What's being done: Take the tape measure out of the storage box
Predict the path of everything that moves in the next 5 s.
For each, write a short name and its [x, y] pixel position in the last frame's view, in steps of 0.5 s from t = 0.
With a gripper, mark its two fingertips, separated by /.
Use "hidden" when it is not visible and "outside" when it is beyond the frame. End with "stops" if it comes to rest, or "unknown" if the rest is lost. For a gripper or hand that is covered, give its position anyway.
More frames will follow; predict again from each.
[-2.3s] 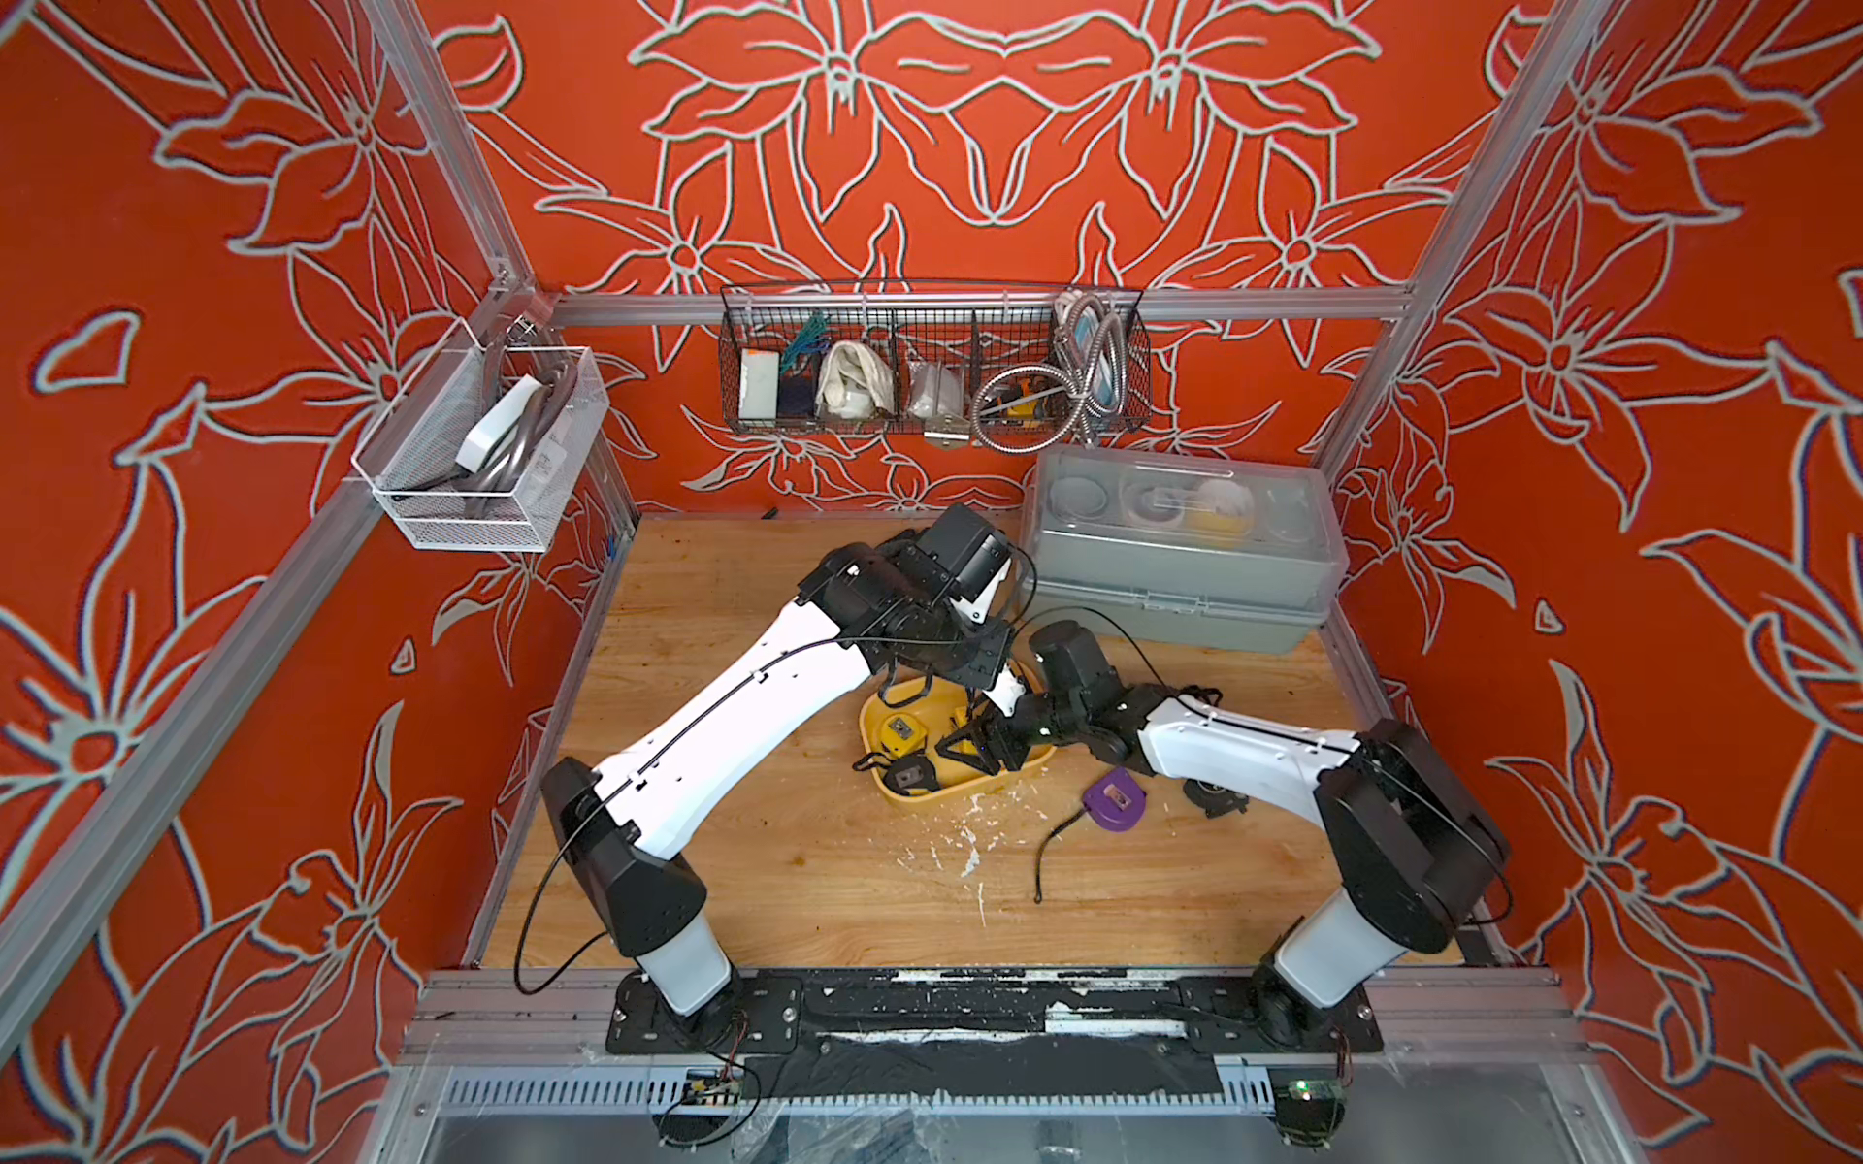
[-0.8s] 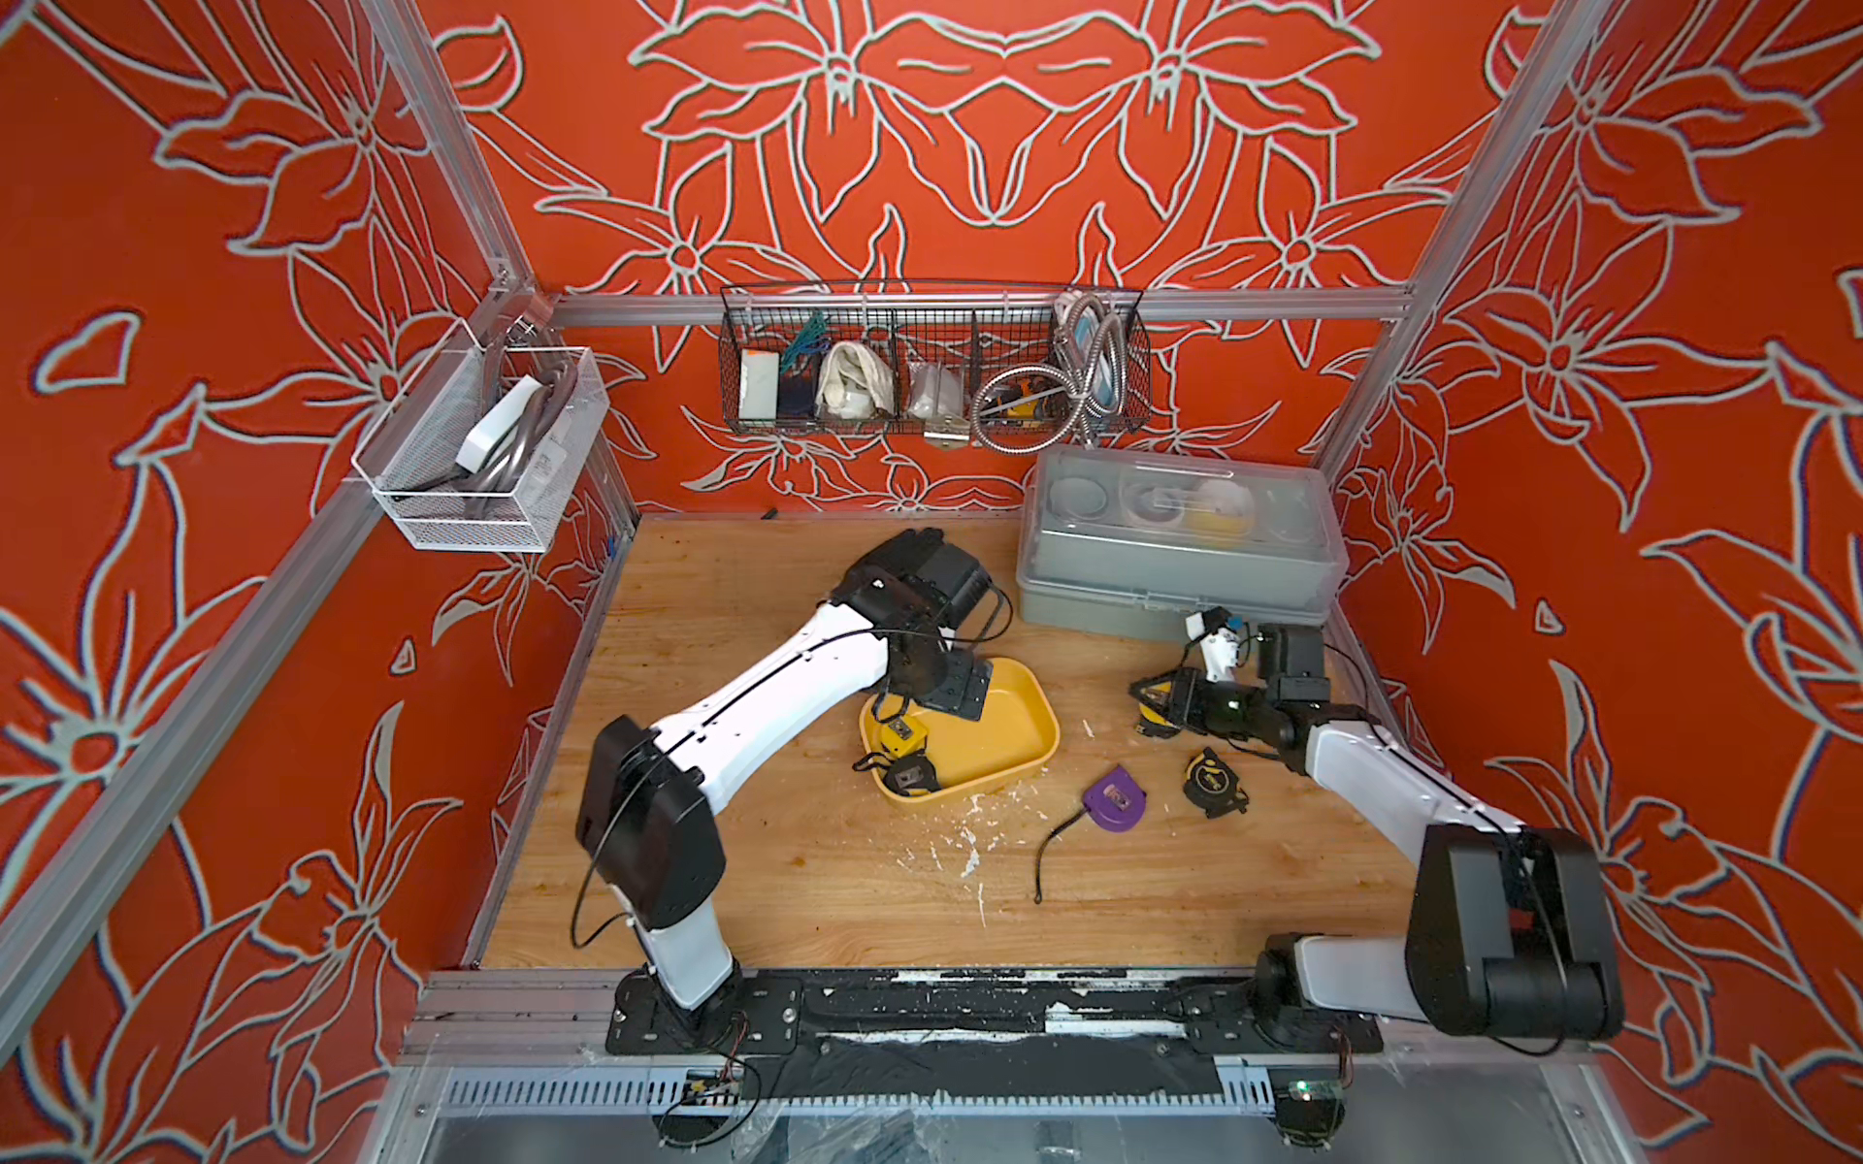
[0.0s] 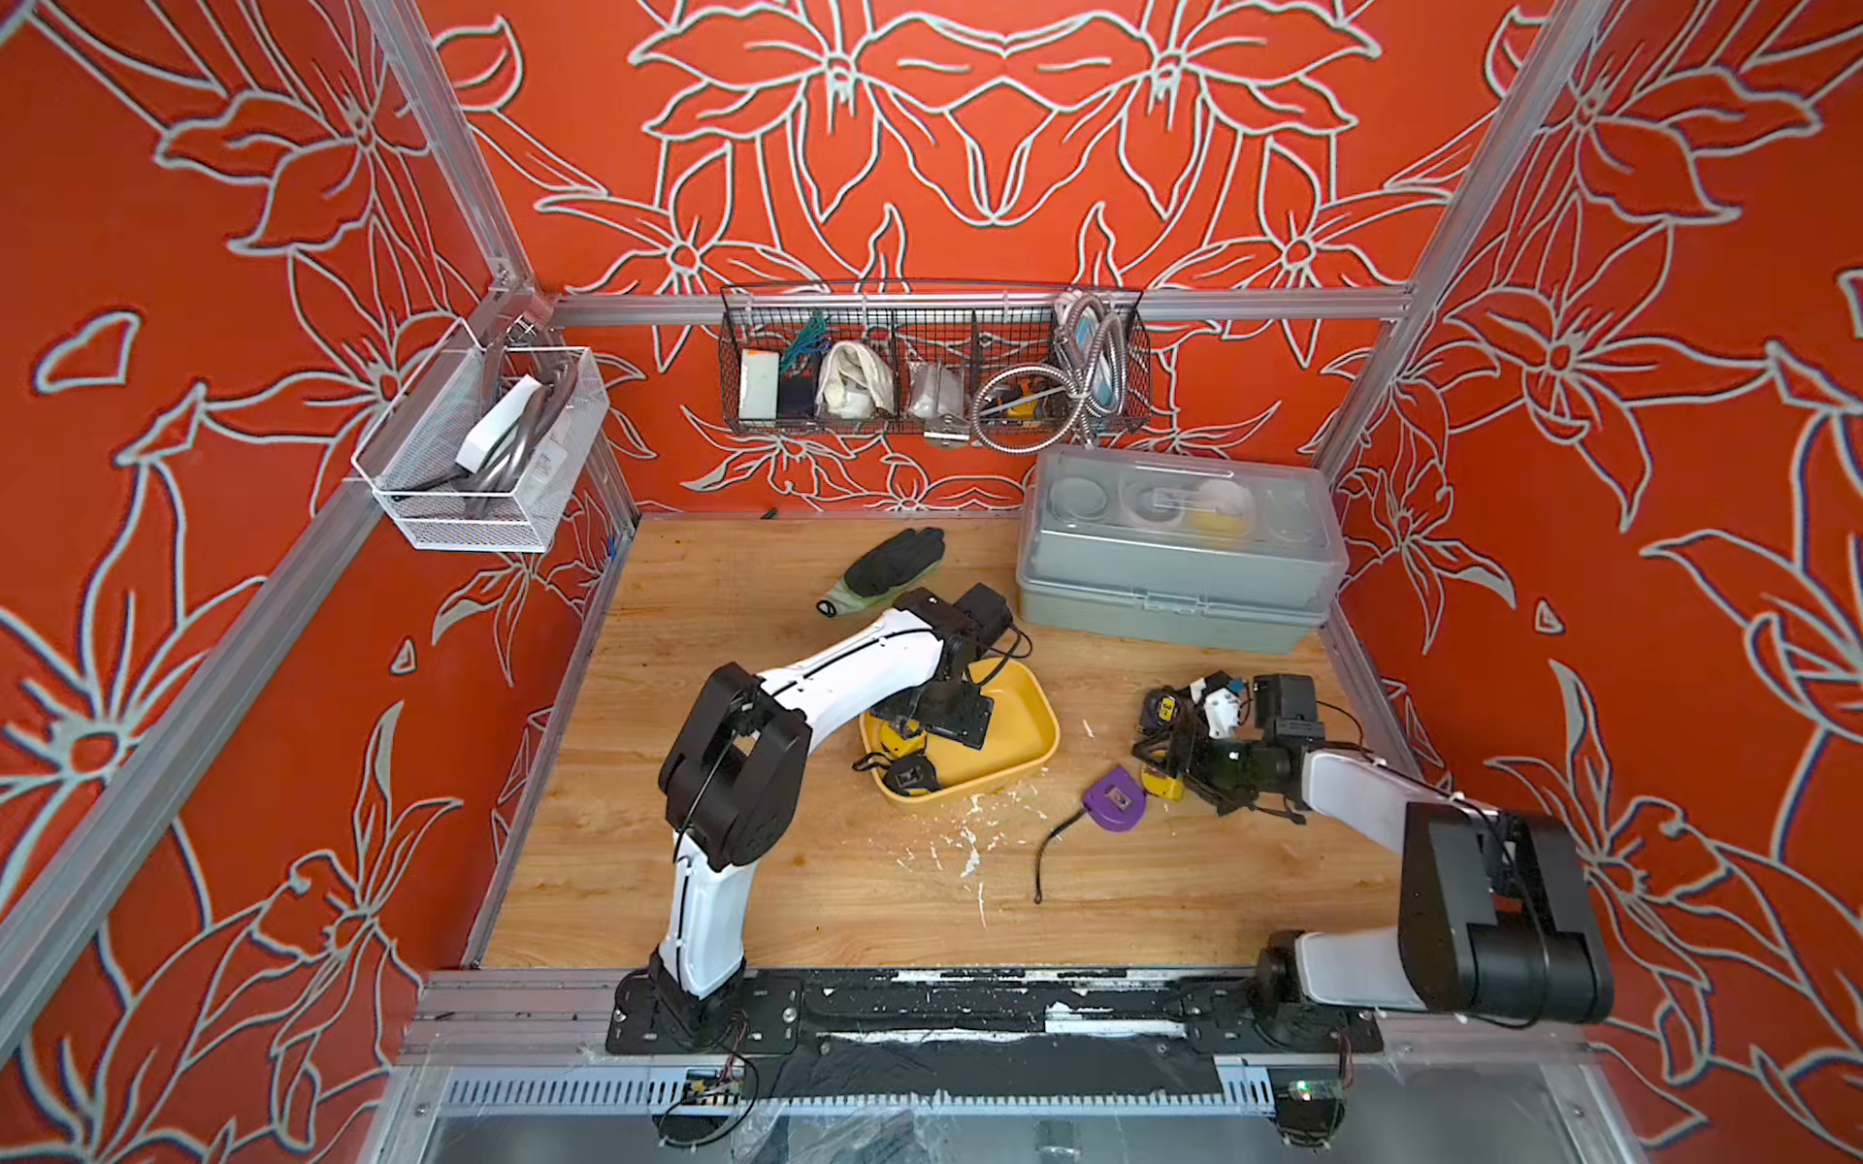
yellow tape measure with black strap: [902, 730] [902, 736] [912, 737] [923, 738] [936, 736] [946, 730] hidden hidden [1003, 783] [996, 829] [1030, 835]
robot's left gripper: [896, 717]/[964, 738] [875, 717]/[944, 729] [880, 737]/[941, 746] [901, 737]/[955, 742] [914, 732]/[952, 738] [956, 715]/[992, 735] [981, 719]/[1014, 744] [977, 734]/[1008, 760] [987, 739]/[1017, 767] [978, 749]/[997, 768] [961, 731]/[993, 755]
robot's right gripper: [1138, 751]/[1163, 766] [1153, 692]/[1204, 711] [1134, 710]/[1188, 722] [1117, 724]/[1172, 733] [1103, 729]/[1155, 737] [1063, 710]/[1096, 727] [1010, 715]/[1031, 732] [987, 731]/[999, 743] [972, 739]/[979, 747] [970, 755]/[973, 758] [986, 739]/[999, 742]

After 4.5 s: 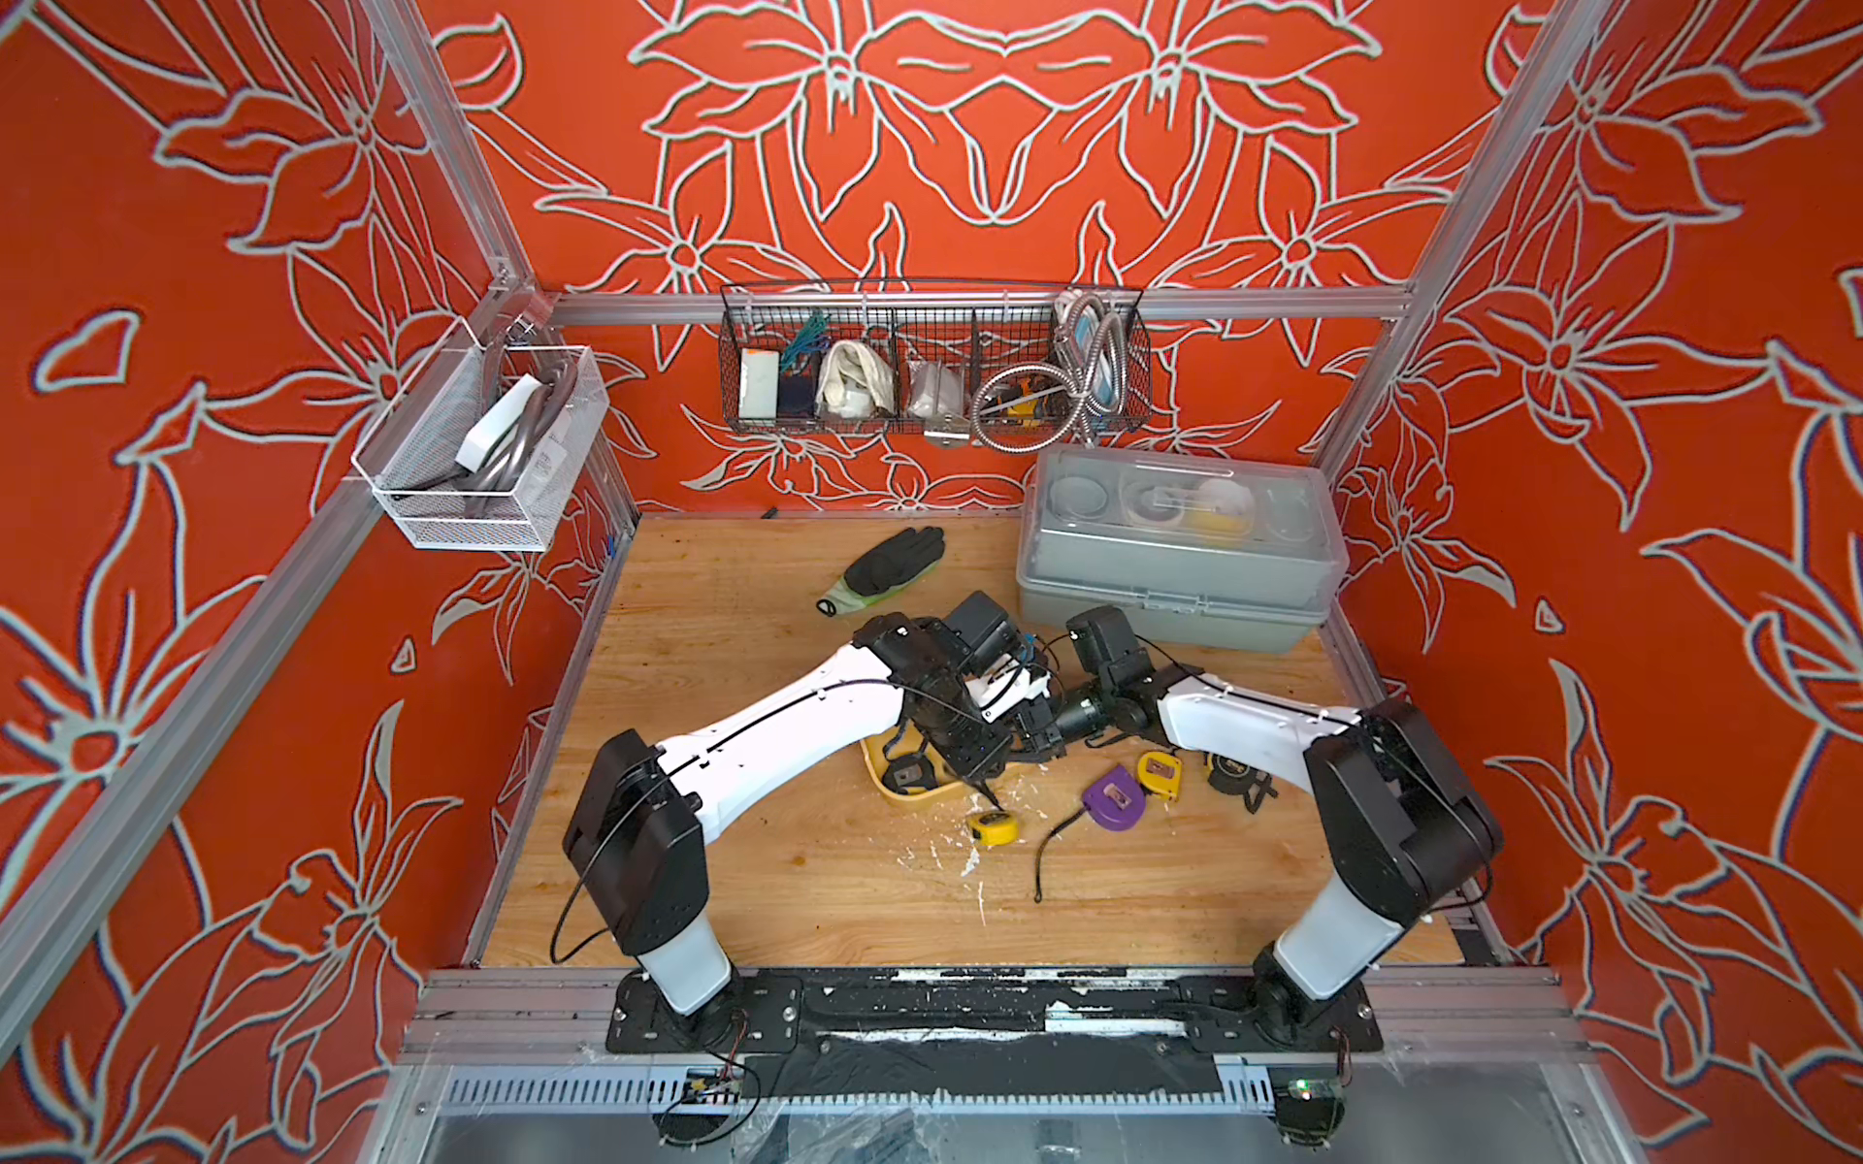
black and yellow tape measure: [911, 774] [911, 774] [911, 774] [911, 774] [910, 773] [908, 771] [908, 771] [915, 757] [923, 739] [932, 733] [943, 733]
robot's left gripper: [978, 749]/[997, 768] [961, 731]/[993, 755] [914, 712]/[966, 727] [892, 743]/[954, 753] [878, 757]/[942, 764] [890, 776]/[938, 780] [893, 771]/[936, 776] [891, 761]/[934, 767] [903, 717]/[948, 723] [925, 723]/[971, 719] [933, 727]/[978, 717]
robot's right gripper: [970, 755]/[973, 758] [986, 739]/[999, 742] [1043, 808]/[1080, 808] [1052, 804]/[1101, 800] [1045, 817]/[1094, 809] [1052, 804]/[1103, 793] [1049, 801]/[1101, 792] [1045, 801]/[1096, 793] [1018, 777]/[1058, 769] [971, 761]/[1000, 734] [948, 744]/[975, 728]

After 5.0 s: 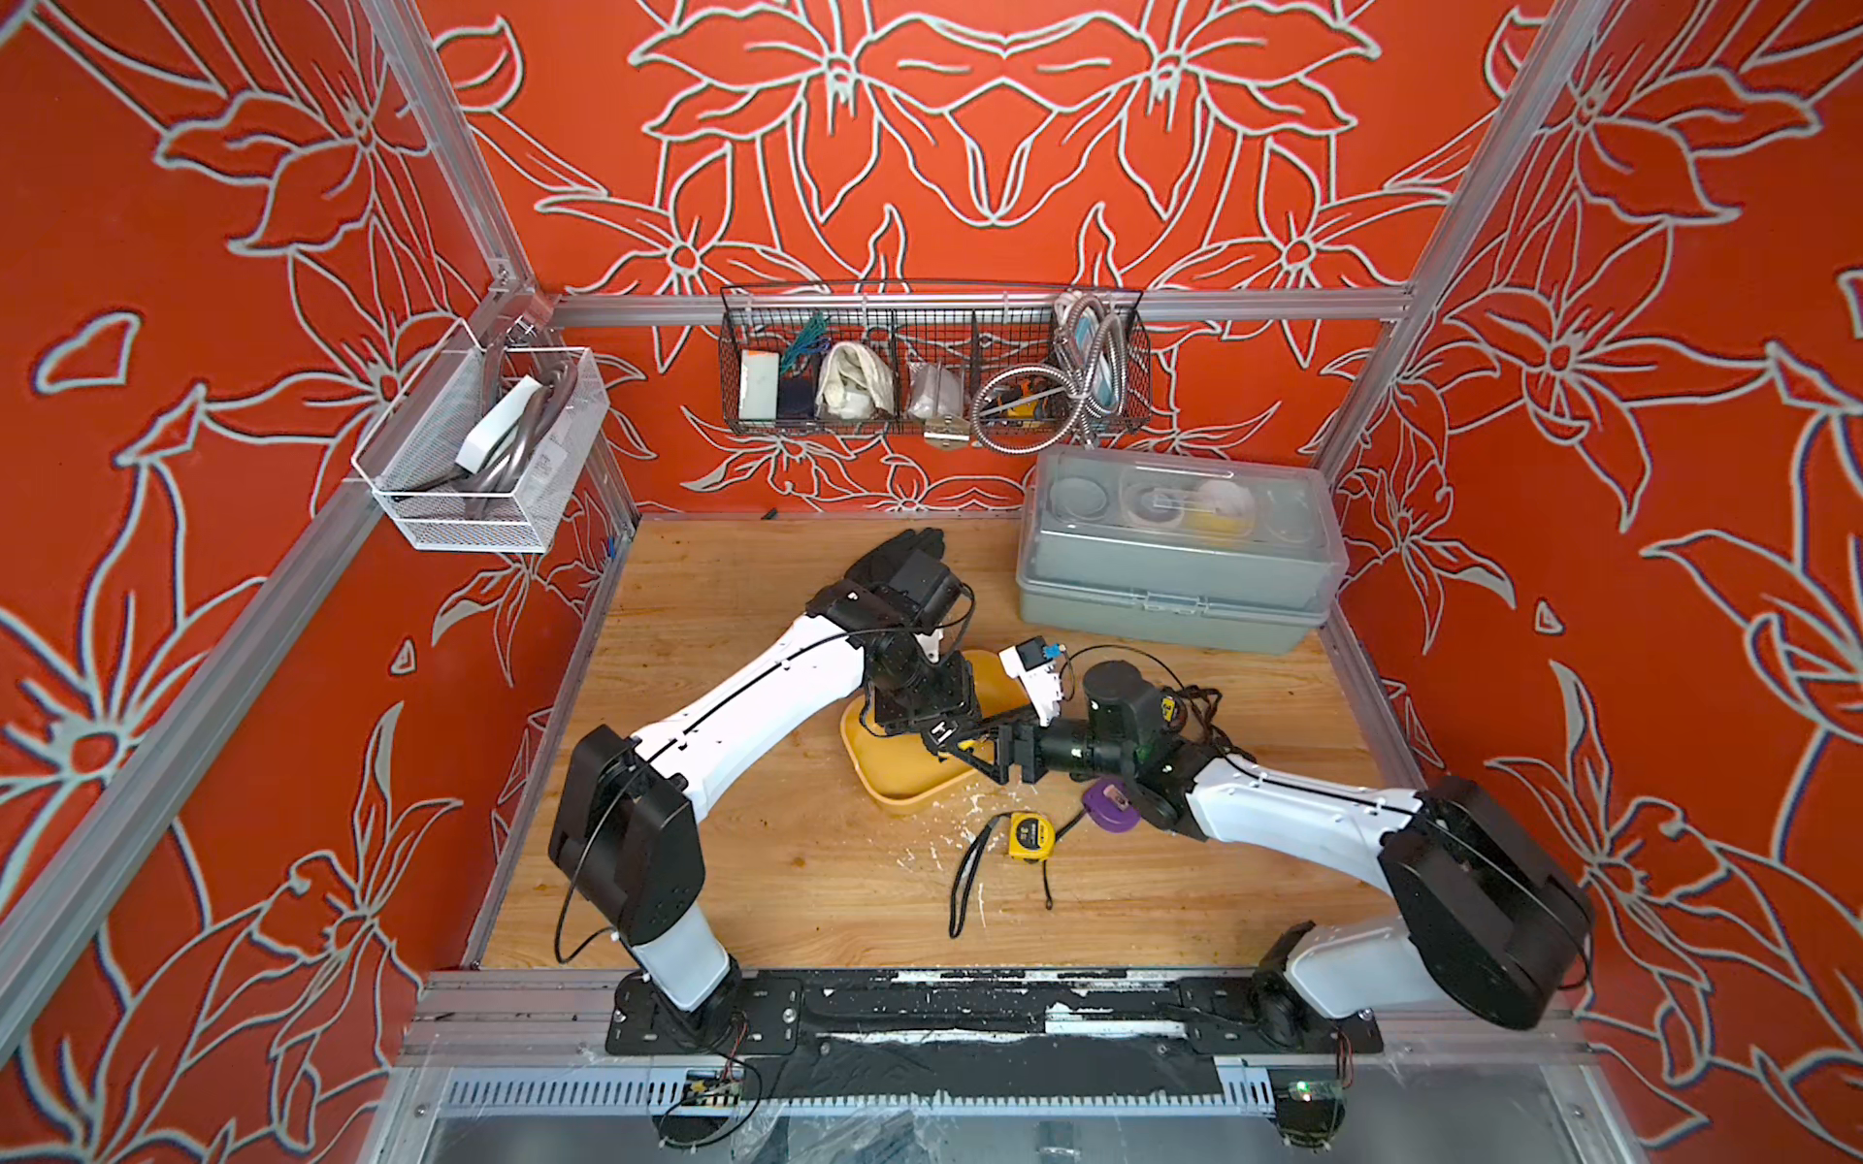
black and yellow tape measure: [943, 733] [940, 736] [996, 709] [1080, 684] [1081, 711] stops
robot's left gripper: [933, 727]/[978, 717] [927, 726]/[972, 716] [901, 687]/[976, 677] [844, 703]/[921, 706] [823, 741]/[899, 748] [808, 752]/[883, 751] [726, 746]/[800, 725] [684, 723]/[757, 709] [706, 708]/[775, 696] stops
robot's right gripper: [948, 744]/[975, 728] [940, 739]/[949, 735] [963, 731]/[972, 727] [1084, 687]/[1093, 695] [1075, 717]/[1087, 726] [1076, 697]/[1117, 714] [1180, 631]/[1256, 633] [1198, 691]/[1270, 695] [1180, 683]/[1252, 678] stops

